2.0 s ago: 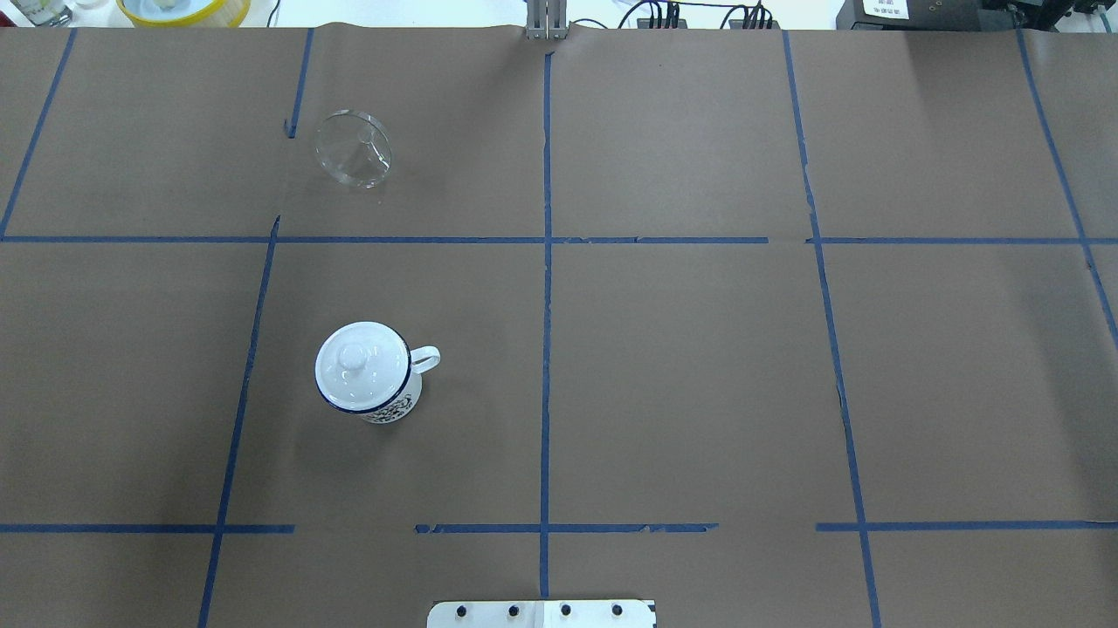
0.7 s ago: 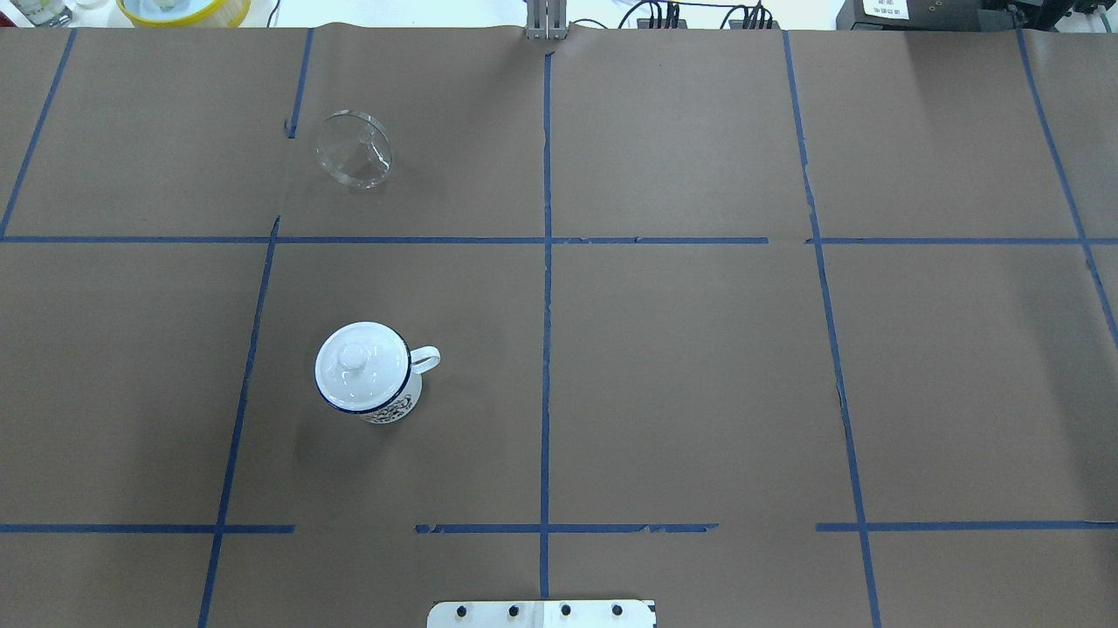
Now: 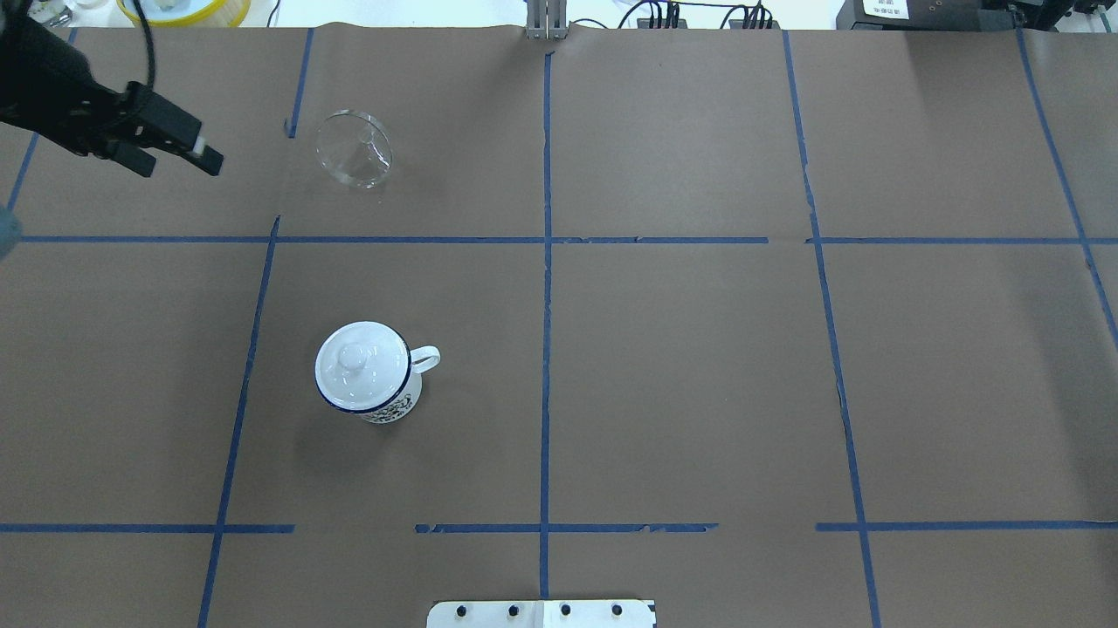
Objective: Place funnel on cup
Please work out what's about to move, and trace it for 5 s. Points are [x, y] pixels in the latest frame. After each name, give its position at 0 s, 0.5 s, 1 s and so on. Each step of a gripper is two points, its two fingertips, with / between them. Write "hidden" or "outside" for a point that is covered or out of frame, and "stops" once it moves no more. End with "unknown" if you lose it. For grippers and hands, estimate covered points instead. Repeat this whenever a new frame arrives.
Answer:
white round cup lid: [362, 366] [362, 366] [362, 366] [362, 366] [362, 366] [362, 366] [362, 366] [362, 366] [337, 356] [312, 345] [279, 343]
robot's left gripper: [173, 171]/[238, 167] [233, 184]/[303, 146] [299, 208]/[368, 175] [343, 267]/[416, 251] [328, 351]/[407, 337] [318, 363]/[393, 347] [326, 359]/[389, 347] [331, 359]/[381, 349] [341, 359]/[370, 353] [328, 353]/[357, 348] [241, 330]/[274, 328]

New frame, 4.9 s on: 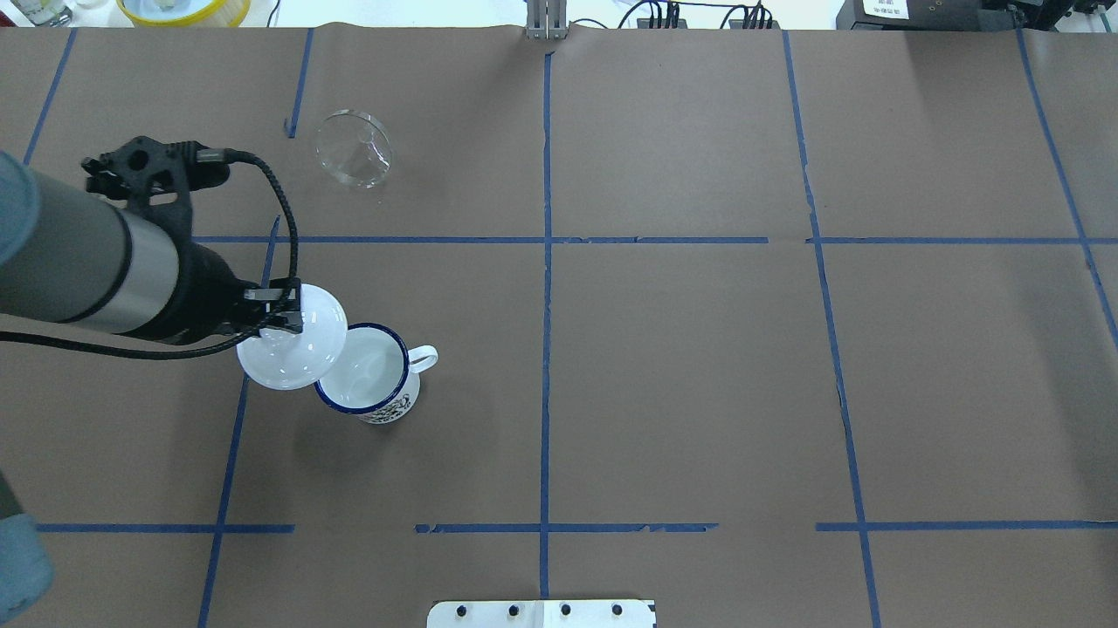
white round cup lid: [292, 337] [226, 369] [254, 402] [273, 427] stops
robot's left gripper: [266, 329]/[299, 325] [185, 360]/[216, 359] [230, 394]/[257, 393] [251, 421]/[276, 419] [251, 426]/[277, 424] [248, 427]/[278, 425] [223, 413]/[290, 407] [254, 322]/[313, 286] [339, 219]/[369, 157] [358, 176]/[374, 116] [347, 158]/[359, 104]

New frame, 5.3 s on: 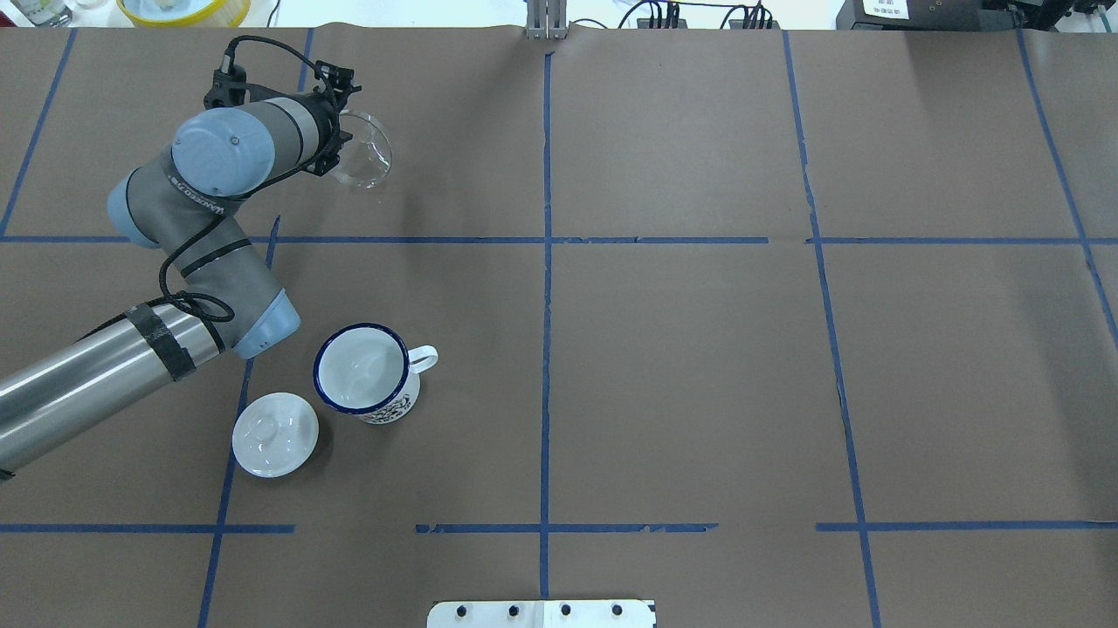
clear glass funnel: [353, 150] [353, 150] [353, 143] [354, 136] [375, 115] [361, 156] [313, 255] [299, 323] [327, 344] [351, 357] [358, 369]
robot's left gripper: [345, 135]/[353, 90] [343, 128]/[351, 84] [351, 117]/[356, 88] [356, 100]/[357, 98] [382, 69]/[383, 67] [388, 80]/[390, 77] [350, 194]/[353, 191] [345, 304]/[348, 302] [380, 311]/[382, 310] [393, 332]/[395, 331] [401, 348]/[403, 347]

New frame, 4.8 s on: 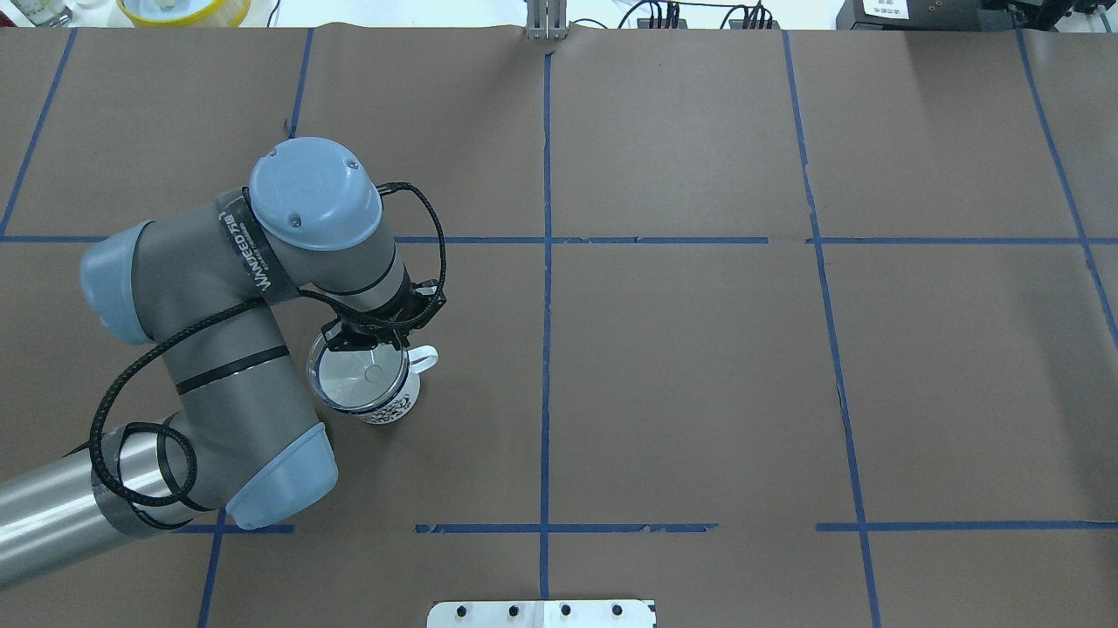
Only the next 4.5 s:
robot's left gripper: [398, 342]/[400, 341] [401, 351]/[404, 350] [396, 352]/[409, 347] [350, 349]/[414, 326] [200, 273]/[280, 271] outside/[16, 252] outside outside outside outside

